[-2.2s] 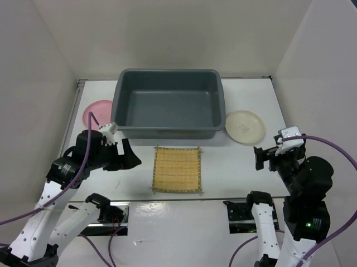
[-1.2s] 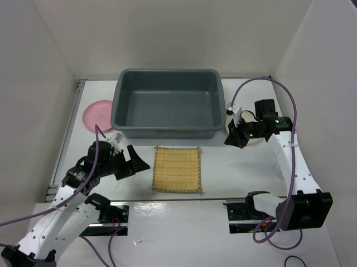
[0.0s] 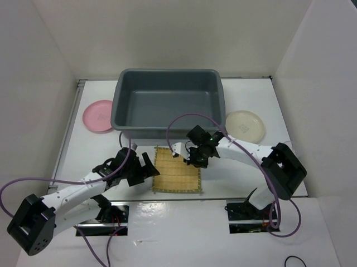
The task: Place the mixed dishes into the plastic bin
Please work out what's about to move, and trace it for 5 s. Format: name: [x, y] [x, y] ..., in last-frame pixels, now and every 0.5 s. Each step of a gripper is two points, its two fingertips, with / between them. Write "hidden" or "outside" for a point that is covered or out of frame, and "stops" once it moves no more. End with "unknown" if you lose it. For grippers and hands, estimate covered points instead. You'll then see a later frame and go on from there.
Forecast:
woven bamboo mat: [177, 170] [176, 170] [174, 169] [178, 169] [184, 167] [191, 167] [199, 170] stops
robot's left gripper: [144, 180]/[158, 173] [147, 180]/[158, 173] [147, 180]/[156, 173] [157, 171]/[169, 165] [165, 175]/[165, 175] [165, 165]/[165, 165] [165, 172]/[166, 172] [171, 171]/[180, 168] [174, 173]/[185, 170] [178, 173]/[187, 170] [186, 172]/[187, 172]
robot's right gripper: [196, 167]/[196, 167] [191, 168]/[191, 168] [189, 167]/[189, 167] [191, 165]/[191, 165] [190, 164]/[190, 164] [198, 159]/[198, 159] [205, 162]/[205, 162] [222, 164]/[222, 164] [222, 167]/[222, 167] stops

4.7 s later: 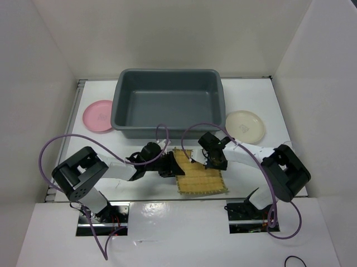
woven bamboo mat: [200, 170] [202, 172] [202, 131] [191, 106] [190, 105] [192, 106] [191, 108] stops
robot's left gripper: [181, 174]/[185, 173] [187, 173]/[188, 173] [186, 138]/[187, 138] [174, 95]/[175, 95] [178, 102]/[179, 102] [180, 104]/[181, 103] [172, 107]/[181, 101] [146, 107]/[161, 102] [78, 111]/[84, 95] [92, 135]/[95, 119] [94, 130]/[96, 118]
robot's right gripper: [221, 167]/[221, 167] [220, 161]/[220, 161] [257, 135]/[264, 132] [265, 147]/[290, 140] [269, 148]/[294, 147] [271, 147]/[296, 147] [271, 147]/[296, 147] [271, 147]/[296, 147] [268, 146]/[294, 146] stops

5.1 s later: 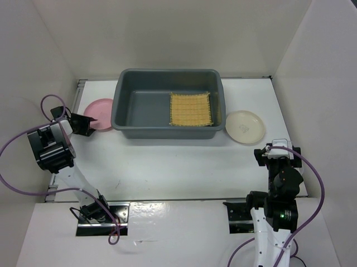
pink plate: [102, 114] [100, 113] [83, 80] [154, 67] [184, 83] [191, 102] stops
robot's left gripper: [95, 129]/[96, 120] [95, 128]/[95, 128] [78, 104]/[78, 104] [142, 69]/[142, 69] [172, 90]/[172, 90] [172, 109]/[172, 109] [165, 100]/[175, 95] [184, 85]/[201, 86] [130, 121]/[148, 123] [117, 136]/[134, 138] [113, 139]/[130, 140]
robot's right gripper: [266, 146]/[291, 145] [266, 146]/[291, 145] [267, 146]/[292, 145] [267, 146]/[292, 145] [267, 145]/[293, 145] [267, 145]/[292, 145] [267, 145]/[293, 145] [254, 143]/[275, 134] [240, 150]/[250, 135] [235, 152]/[243, 138] [240, 150]/[247, 140]

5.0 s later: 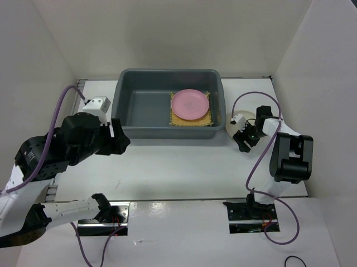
cream plate: [245, 127] [250, 119] [238, 74] [218, 63] [194, 90] [191, 99] [190, 101] stops
robot's left gripper: [113, 139]/[130, 140] [112, 142]/[130, 143] [110, 145]/[128, 146] [104, 150]/[123, 151] [98, 152]/[120, 152] [96, 152]/[118, 153] [94, 156]/[115, 156] [93, 157]/[115, 157] [102, 157]/[123, 159] [114, 154]/[136, 158] [113, 154]/[134, 159]
robot's right gripper: [240, 150]/[247, 141] [244, 140]/[244, 140] [249, 98]/[249, 98] [208, 85]/[208, 85] [188, 106]/[188, 106] [186, 116]/[186, 116] [186, 116]/[186, 116] [183, 108]/[191, 92] [256, 123]/[276, 113] [266, 148]/[285, 142] [270, 150]/[284, 146]

